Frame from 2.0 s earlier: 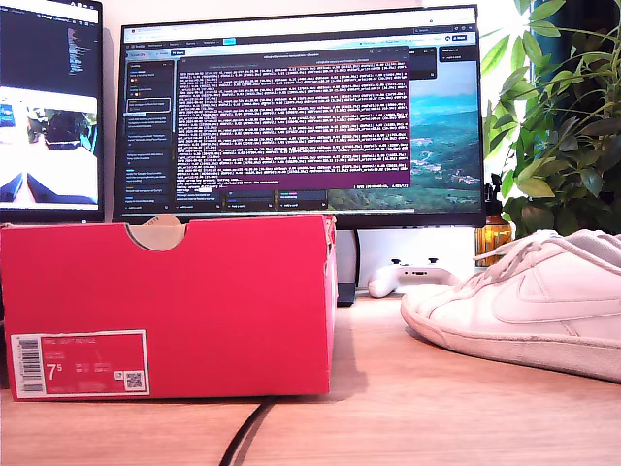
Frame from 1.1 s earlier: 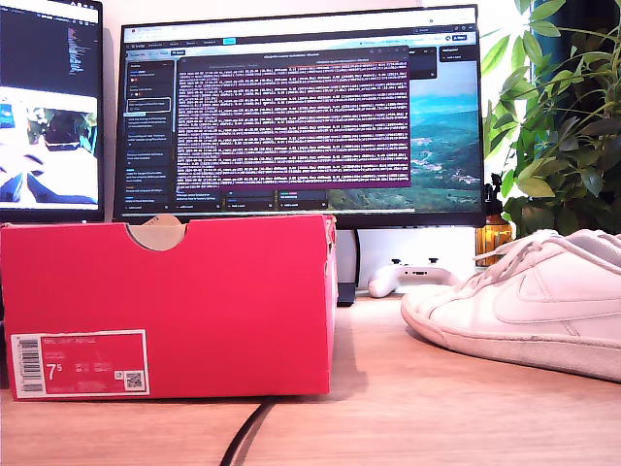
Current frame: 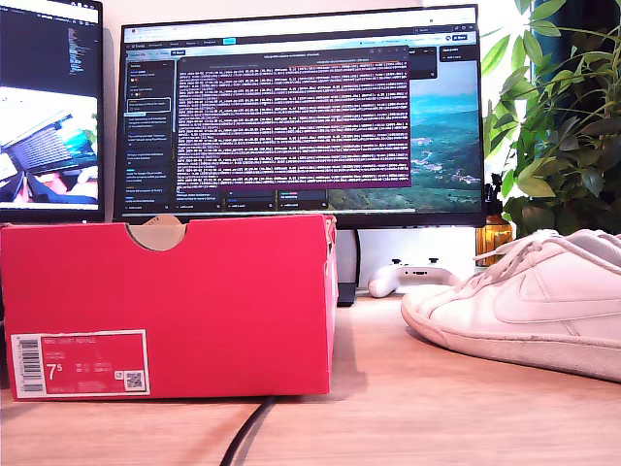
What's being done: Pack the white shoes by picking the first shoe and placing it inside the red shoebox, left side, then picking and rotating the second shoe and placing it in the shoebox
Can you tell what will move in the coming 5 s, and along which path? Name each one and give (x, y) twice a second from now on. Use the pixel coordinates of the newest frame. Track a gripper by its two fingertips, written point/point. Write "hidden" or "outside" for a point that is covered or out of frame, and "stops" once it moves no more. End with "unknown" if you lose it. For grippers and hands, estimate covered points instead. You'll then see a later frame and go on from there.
white sneaker: (540, 307) (540, 307) (540, 307) (540, 307) (540, 307) (542, 306) (537, 284) (494, 176) (369, 124) (244, 126) (189, 200)
right gripper: outside (532, 66)/(536, 70) (520, 115)/(525, 117) (557, 149)/(578, 145) (592, 211)/(619, 195) (606, 296)/(619, 266) (583, 301)/(599, 272) (449, 162)/(501, 164) (331, 82)/(382, 96) (214, 77)/(261, 97) (167, 160)/(207, 179)

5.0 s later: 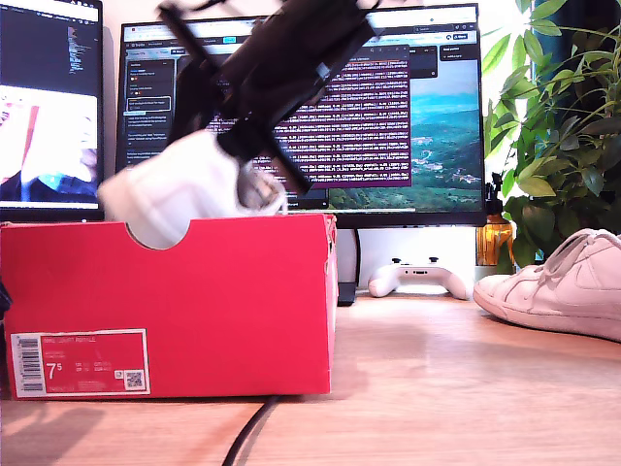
white sneaker: (189, 200) (188, 254) (167, 288) (161, 298) stops
right gripper: (167, 160)/(207, 179) (171, 218)/(206, 234) (147, 247)/(181, 260) (118, 197)/(148, 227) (210, 160)/(245, 189) (393, 190)/(439, 187) (499, 184)/(544, 169) (573, 165)/(618, 147) (619, 209)/(619, 189) outside outside

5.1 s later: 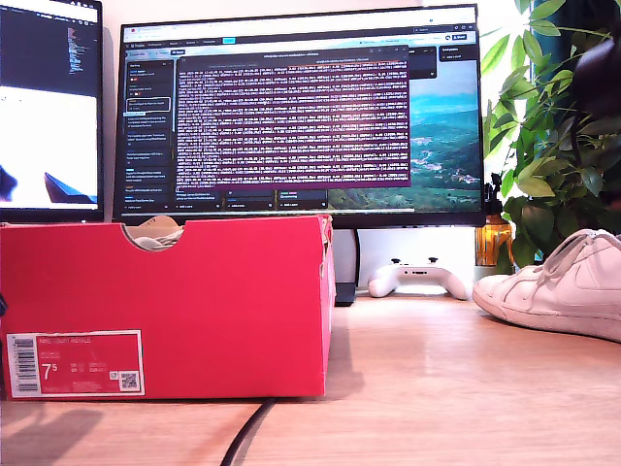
white sneaker: (569, 289) (552, 290) (473, 205) (377, 98) (308, 64) (278, 140) (276, 219) (280, 251) (269, 275) hidden hidden
right gripper: outside outside outside outside (372, 59)/(382, 53) (320, 101)/(330, 99) (293, 170)/(304, 168) (290, 199)/(301, 197) (279, 198)/(290, 194) (286, 180)/(293, 176) (282, 177)/(287, 175)

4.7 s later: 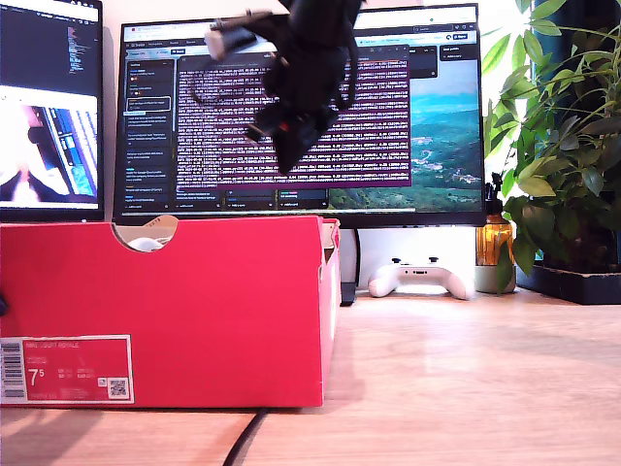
right gripper: (282, 176)/(288, 172) (281, 178)/(286, 177) (290, 184)/(294, 184) (337, 199)/(341, 199) (394, 216)/(398, 216) (465, 205)/(469, 205) (504, 183)/(509, 183) (550, 173)/(554, 174) (596, 169)/(600, 170) outside outside
left gripper: (8, 306)/(4, 314) (7, 309)/(3, 317) (6, 312)/(3, 319) outside outside outside (29, 69)/(25, 73) outside outside outside outside

